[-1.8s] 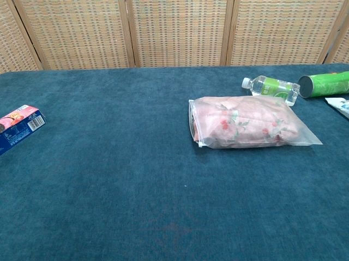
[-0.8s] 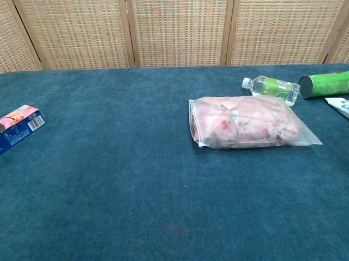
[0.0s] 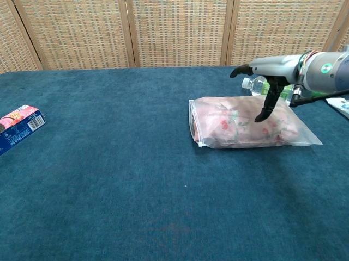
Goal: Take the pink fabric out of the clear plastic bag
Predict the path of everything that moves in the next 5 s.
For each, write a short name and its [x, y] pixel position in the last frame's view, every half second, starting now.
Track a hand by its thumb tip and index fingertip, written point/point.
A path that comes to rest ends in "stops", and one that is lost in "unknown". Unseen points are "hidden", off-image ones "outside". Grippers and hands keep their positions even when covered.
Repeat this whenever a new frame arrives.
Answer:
pink floral fabric: [245, 122] [245, 123] [247, 123] [234, 114] [202, 102] [174, 93] [163, 89] [160, 89] [161, 86] stops
clear plastic bag: [250, 122] [250, 123] [252, 123] [237, 114] [204, 103] [176, 94] [164, 90] [162, 90] [162, 88] [163, 85] [160, 85]
left robot hand: outside outside outside outside [23, 70]/[45, 25] [68, 69]/[87, 32] [98, 75]/[117, 44] [109, 79]/[130, 45] [111, 80]/[131, 44] [112, 81]/[132, 45] [116, 79]/[141, 49]
right robot hand: [256, 121]/[231, 77] [256, 133]/[231, 93] [254, 133]/[236, 103] [237, 120]/[226, 93] [207, 109]/[197, 80] [181, 103]/[174, 72] [170, 99]/[166, 68] [168, 99]/[163, 67] [168, 97]/[164, 65] [168, 95]/[164, 63] [164, 96]/[160, 63]

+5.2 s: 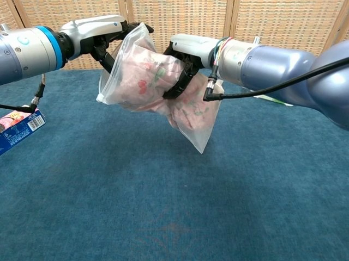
pink floral fabric: [161, 84] [160, 84] [159, 91] [161, 93] [166, 84] [166, 86] [166, 87] [165, 90] stops
clear plastic bag: [160, 85] [160, 85] [159, 92] [161, 93] [166, 86] [166, 88] [166, 89] [165, 92] stops
left robot hand: [119, 77]/[143, 49] [123, 73]/[142, 52] [127, 75]/[142, 57] [133, 72]/[144, 55] [140, 62]/[149, 46] [140, 64]/[150, 48] [140, 64]/[150, 48] [139, 66]/[149, 51] [139, 69]/[149, 54] stops
right robot hand: [164, 96]/[160, 64] [169, 97]/[163, 62] [199, 100]/[181, 56] [269, 101]/[234, 50] [331, 123]/[274, 81] [308, 157]/[246, 146] [263, 165]/[210, 160] [231, 164]/[194, 157] [216, 165]/[183, 158] [197, 167]/[166, 160] [187, 156]/[161, 150]

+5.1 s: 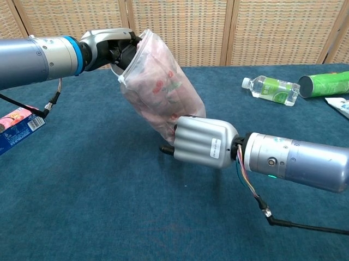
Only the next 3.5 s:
pink floral fabric: [163, 91] [170, 90] [167, 80] [120, 48] [26, 37] [46, 87] [68, 101] [72, 103]
clear plastic bag: [164, 94] [171, 93] [174, 88] [219, 83] [266, 61] [270, 64] [256, 96] [254, 103]
left robot hand: [137, 71]/[147, 55] [139, 73]/[146, 57] [131, 64]/[138, 47] [74, 27]/[82, 11] outside [8, 43]/[5, 0] outside outside
right robot hand: [185, 154]/[161, 148] [183, 145]/[177, 143] [196, 136]/[189, 134] [252, 110]/[245, 108] [291, 91]/[284, 88] [314, 108]/[280, 94] [332, 109]/[283, 66] outside

